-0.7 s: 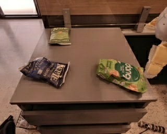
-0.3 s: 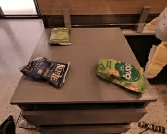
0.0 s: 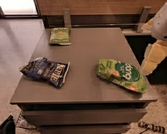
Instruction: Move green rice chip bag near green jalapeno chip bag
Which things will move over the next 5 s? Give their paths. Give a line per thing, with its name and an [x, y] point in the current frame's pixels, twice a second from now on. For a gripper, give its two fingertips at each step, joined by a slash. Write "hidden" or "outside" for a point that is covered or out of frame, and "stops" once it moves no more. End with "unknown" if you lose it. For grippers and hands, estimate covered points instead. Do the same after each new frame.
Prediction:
green rice chip bag: [122, 75] [122, 75] [122, 75] [122, 75] [122, 76] [122, 76] [121, 75] [120, 70] [118, 55] [111, 39] [103, 24]
robot gripper: [144, 73]/[142, 28] [128, 69]/[129, 33] [117, 73]/[121, 42] [112, 83]/[116, 54] [109, 85]/[113, 62] [108, 81]/[111, 67] [108, 79]/[111, 69] [107, 74]/[109, 65] [104, 60]/[107, 51] [98, 44]/[101, 36] [90, 28]/[93, 20]

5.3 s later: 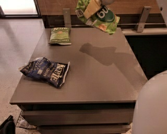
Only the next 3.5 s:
green rice chip bag: [97, 14] [97, 14] [98, 14] [96, 22] [91, 24] [84, 27] [85, 27] [85, 28]
robot gripper: [85, 16]/[87, 9] [85, 15]/[88, 9] [85, 14]/[89, 8] [86, 19]/[91, 15] [83, 20]/[87, 17] [77, 22]/[82, 20] [77, 23]/[83, 21] [77, 24]/[83, 21]

